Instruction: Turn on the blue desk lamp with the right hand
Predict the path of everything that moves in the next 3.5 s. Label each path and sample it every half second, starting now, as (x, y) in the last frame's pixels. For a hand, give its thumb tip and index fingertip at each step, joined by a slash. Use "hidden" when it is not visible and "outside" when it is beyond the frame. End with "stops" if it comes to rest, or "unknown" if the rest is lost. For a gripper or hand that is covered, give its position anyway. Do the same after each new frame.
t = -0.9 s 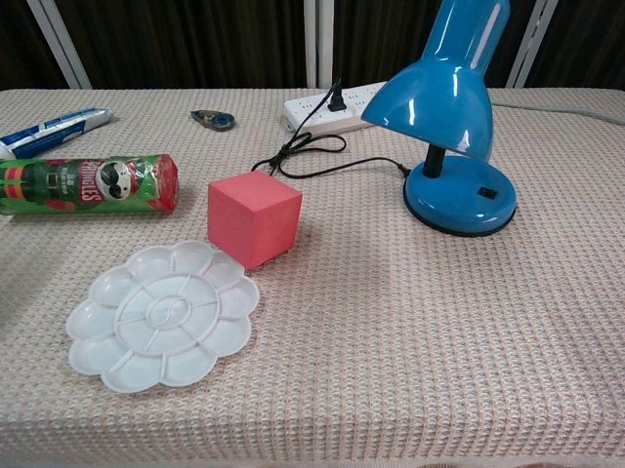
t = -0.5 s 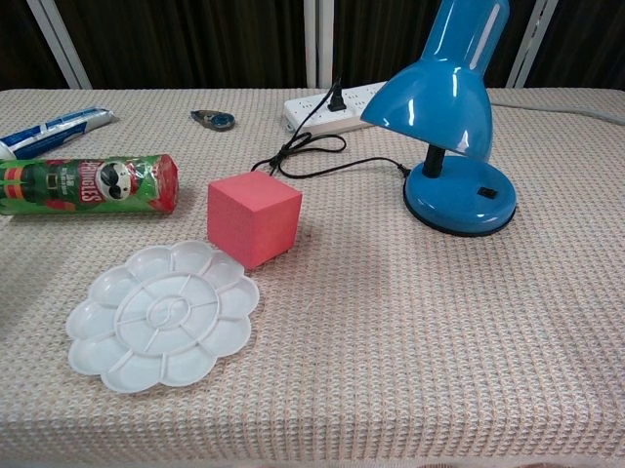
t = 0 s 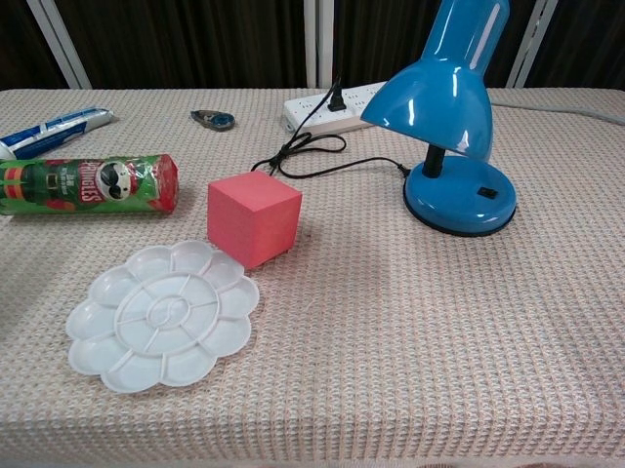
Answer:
right robot hand: outside outside (597, 245)/(537, 173) (558, 245)/(505, 182) (542, 244)/(487, 191) (542, 253)/(486, 193) (542, 233)/(491, 172) outside

